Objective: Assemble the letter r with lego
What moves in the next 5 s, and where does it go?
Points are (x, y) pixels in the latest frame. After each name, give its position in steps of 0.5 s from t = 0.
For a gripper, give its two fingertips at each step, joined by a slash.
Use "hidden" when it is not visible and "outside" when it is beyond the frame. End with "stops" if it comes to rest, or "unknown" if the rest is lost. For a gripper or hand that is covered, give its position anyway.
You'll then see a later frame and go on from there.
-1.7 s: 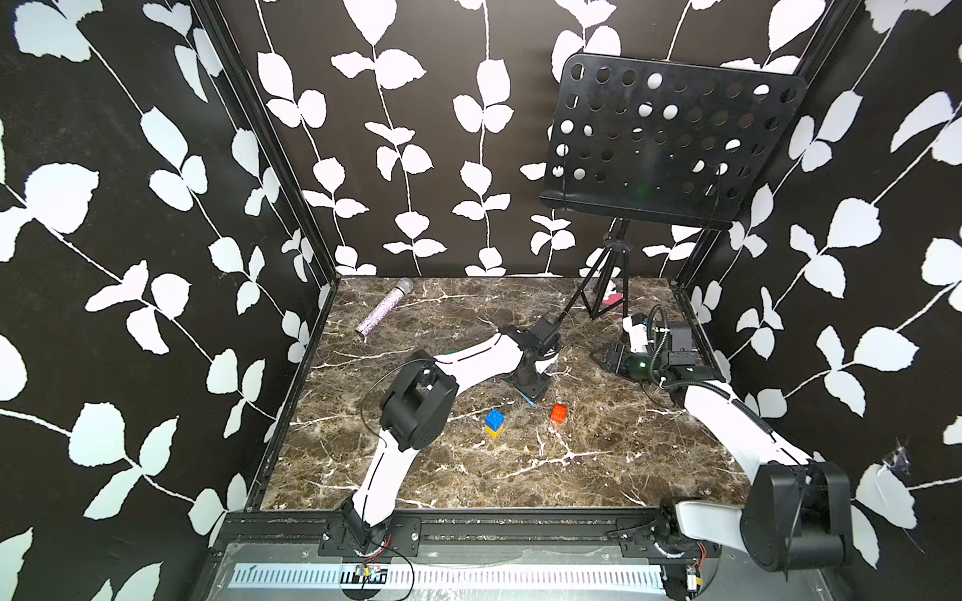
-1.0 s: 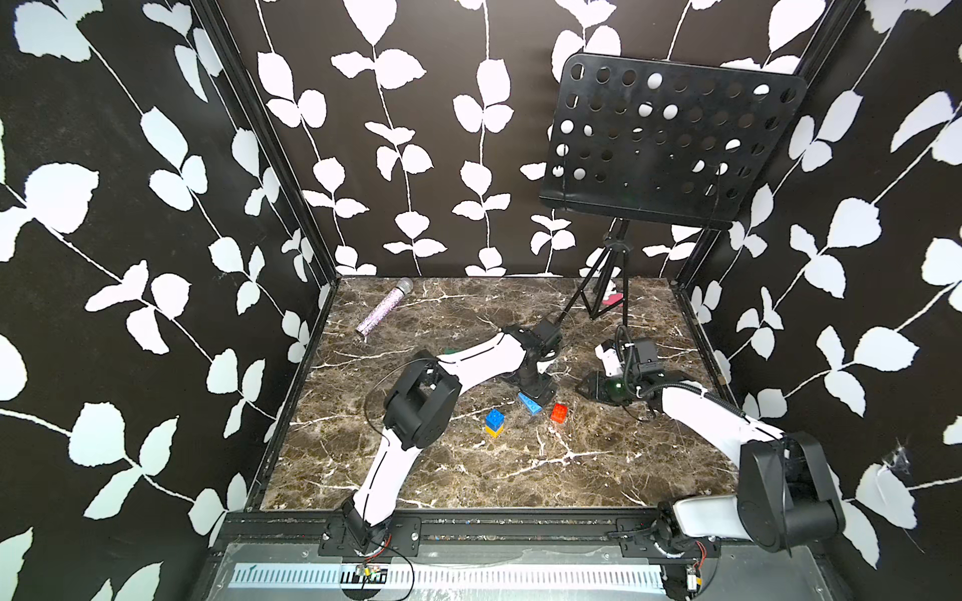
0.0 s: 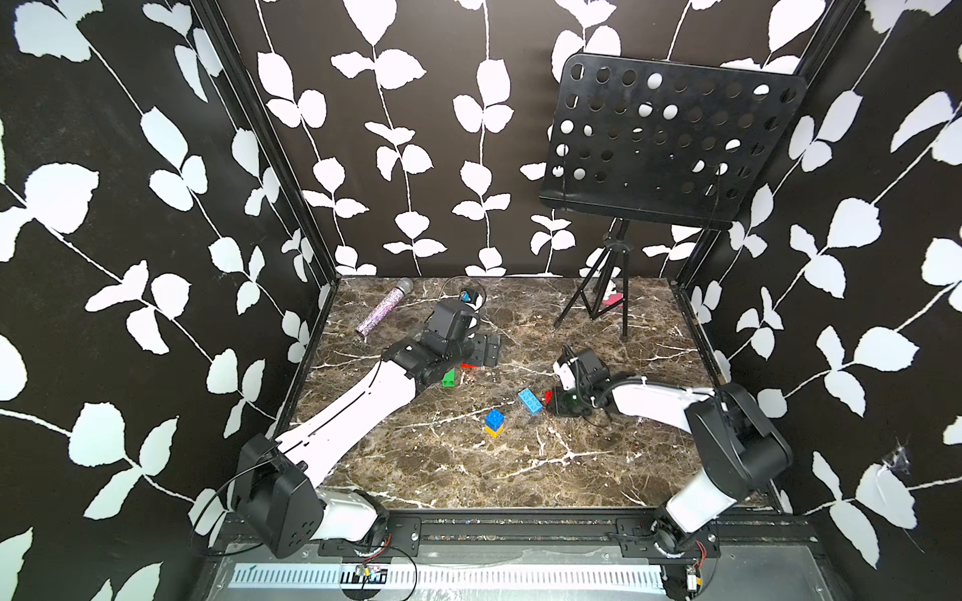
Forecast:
left gripper: (496, 364)/(501, 344) (485, 371)/(488, 353) (473, 378)/(476, 361) (463, 384)/(464, 368) (457, 386)/(456, 367) (450, 388)/(447, 367) (446, 389)/(442, 367) (448, 390)/(444, 368) stops
right gripper: (549, 397)/(552, 413) (553, 397)/(556, 414) (557, 398)/(560, 414) (558, 398)/(561, 414) (543, 398)/(550, 413) (529, 397)/(539, 412) (520, 396)/(532, 411) (518, 392)/(531, 407) (516, 390)/(531, 406) (521, 389)/(537, 402) (531, 388)/(547, 397)

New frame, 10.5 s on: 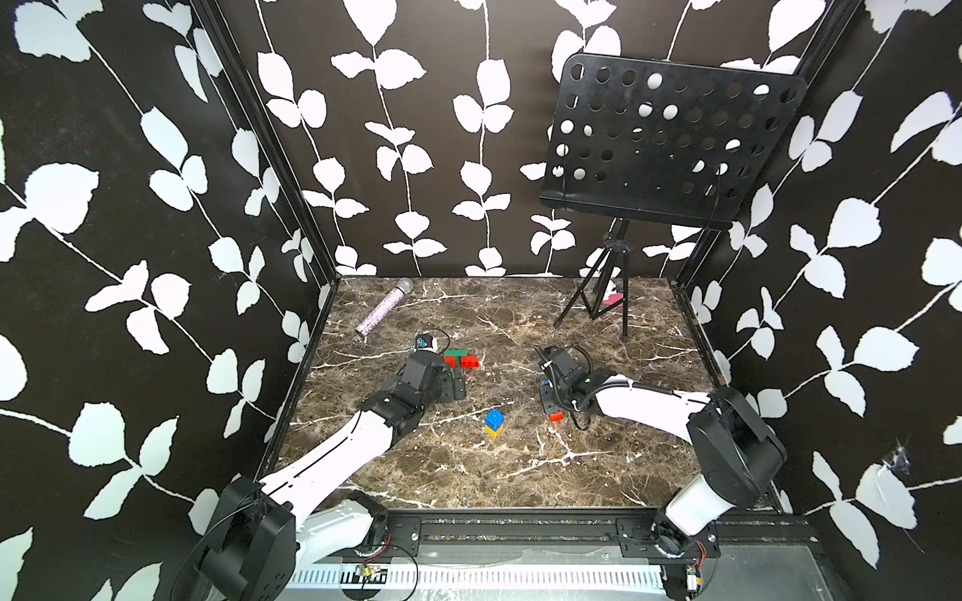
long light blue lego brick: (549, 394) (549, 394) (552, 397) (555, 404) (555, 404) (554, 402) (554, 401) (552, 397) (537, 394) (516, 402) (510, 408)
red and orange lego stack: (556, 413) (556, 413) (556, 418) (562, 430) (562, 422) (561, 422) (560, 421) (559, 416) (548, 414) (527, 422) (521, 428)
left gripper: (464, 397)/(463, 377) (466, 397)/(464, 377) (464, 398)/(464, 379) (464, 400)/(464, 379) (463, 400)/(463, 380) (464, 400)/(464, 380) (467, 400)/(466, 380) (468, 397)/(467, 378) (468, 392)/(471, 373) (469, 390)/(478, 374) (476, 403)/(483, 388)
right gripper: (544, 404)/(561, 410) (544, 404)/(561, 410) (547, 412)/(564, 419) (552, 424)/(570, 430) (547, 416)/(565, 418) (546, 413)/(565, 415) (546, 412)/(564, 413) (545, 406)/(562, 410) (533, 402)/(549, 411) (514, 410)/(531, 424) (509, 416)/(526, 431)

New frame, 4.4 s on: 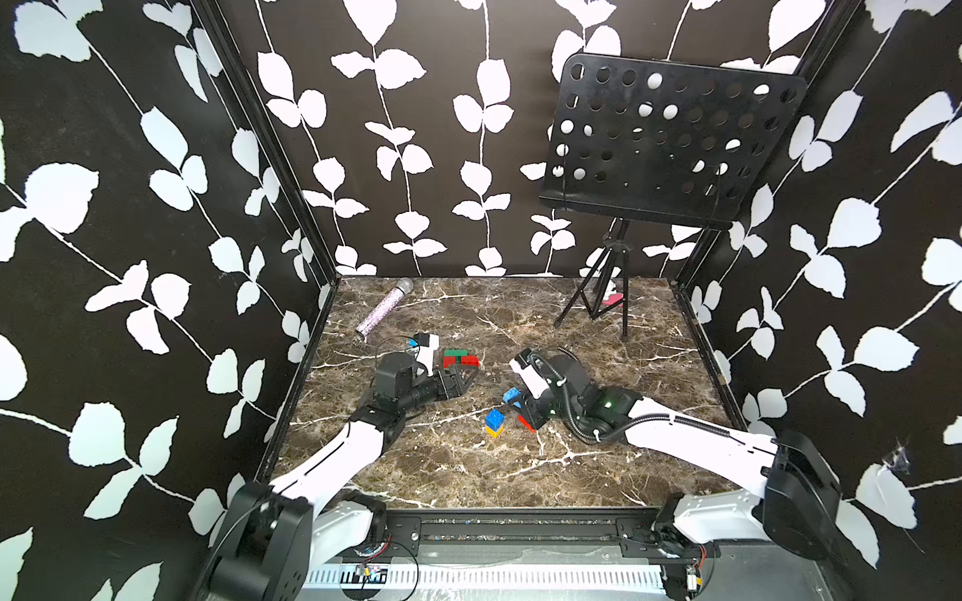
long light blue lego brick: (517, 401) (511, 407) (506, 413) (502, 416) (502, 417) (502, 418) (502, 421) (501, 420) (498, 419) hidden hidden
red and orange lego stack: (528, 421) (522, 426) (517, 432) (514, 436) hidden hidden hidden hidden hidden hidden (513, 440)
left gripper: (467, 388)/(476, 371) (475, 400)/(482, 386) (482, 413)/(488, 400) (487, 421)/(492, 409) (489, 421)/(494, 410) (490, 421)/(496, 410) (493, 422)/(498, 412) (492, 423)/(497, 412) (490, 424)/(494, 413) stops
right gripper: (516, 409)/(532, 422) (510, 414)/(527, 429) (504, 420)/(522, 436) (500, 424)/(518, 441) (500, 425)/(517, 442) (499, 427)/(516, 443) (501, 430)/(517, 448) (499, 431)/(516, 449) (494, 428)/(509, 447) stops

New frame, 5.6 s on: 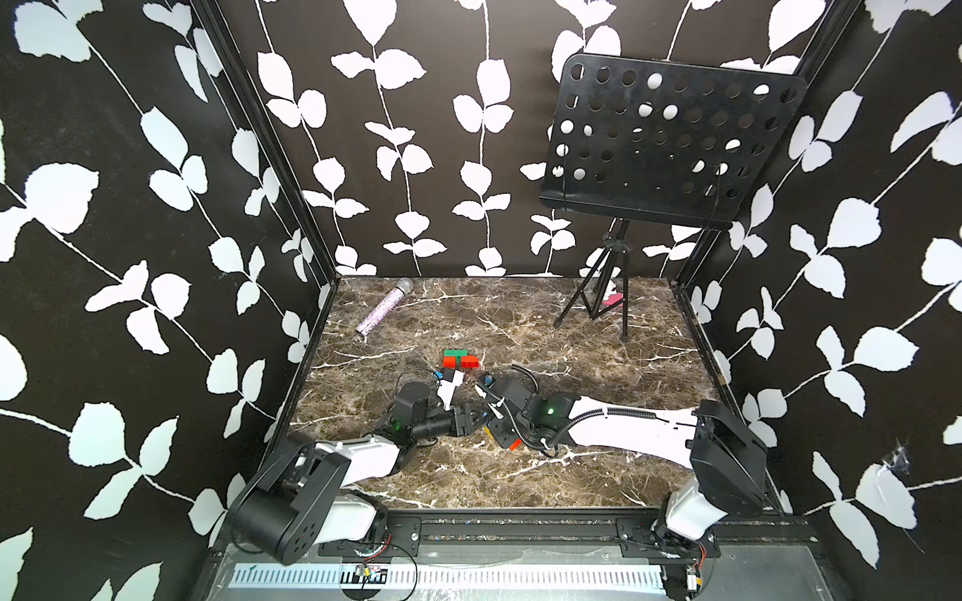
long light blue lego brick: hidden (516, 407) (529, 376) (526, 364) (524, 365) (521, 366) (519, 367) (517, 367) (513, 368) (510, 371) (507, 375)
red and orange lego stack: (513, 440) (528, 427) (540, 397) (536, 384) (533, 385) (530, 386) (527, 387) (525, 388) (521, 388) (518, 389) (515, 393)
blue and yellow lego stack: (491, 430) (507, 416) (517, 391) (510, 377) (508, 378) (506, 378) (504, 379) (502, 379) (500, 380) stops
left gripper: (484, 427)/(487, 415) (452, 400)/(460, 368) (477, 414)/(489, 391) (492, 419)/(503, 398) (496, 409)/(505, 391) (500, 400)/(507, 383) (501, 396)/(506, 379) (500, 393)/(504, 377) (499, 392)/(501, 377) stops
right gripper: (491, 427)/(505, 445) (508, 406)/(522, 421) (521, 377)/(535, 386) (519, 363)/(527, 372) (517, 364)/(525, 373) (515, 365)/(524, 374) (513, 365)/(522, 375) (511, 365)/(520, 376) (507, 366)/(516, 376) (504, 368)/(513, 377) (501, 372)/(510, 381)

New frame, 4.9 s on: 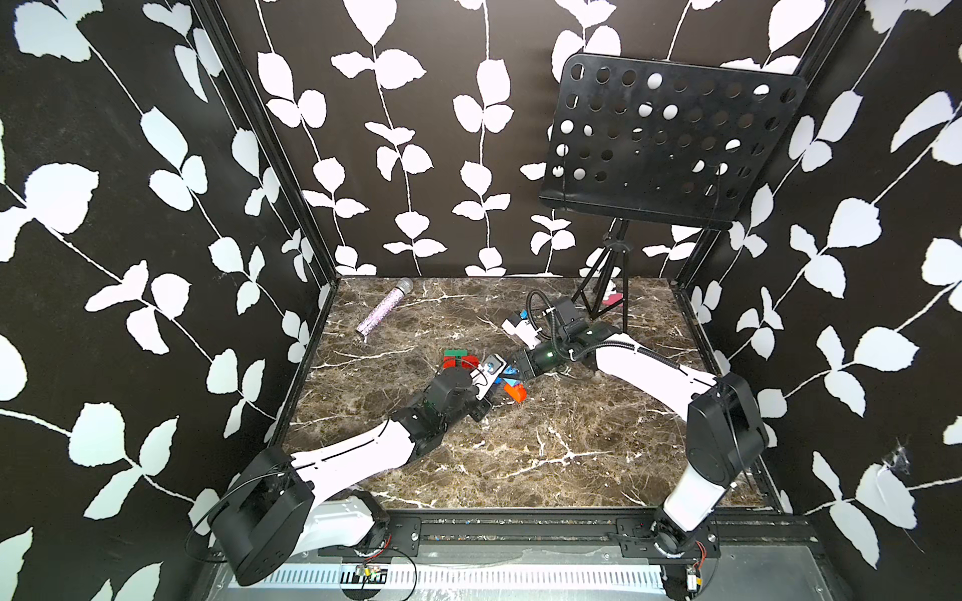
right gripper: (502, 371)/(511, 380) (499, 376)/(508, 385) (498, 376)/(508, 386) (500, 372)/(510, 382) (503, 368)/(512, 379) (505, 364)/(514, 375) (507, 361)/(515, 370) (504, 335)/(513, 346) (525, 331)/(531, 344) (518, 349)/(526, 360) (508, 358)/(517, 370)

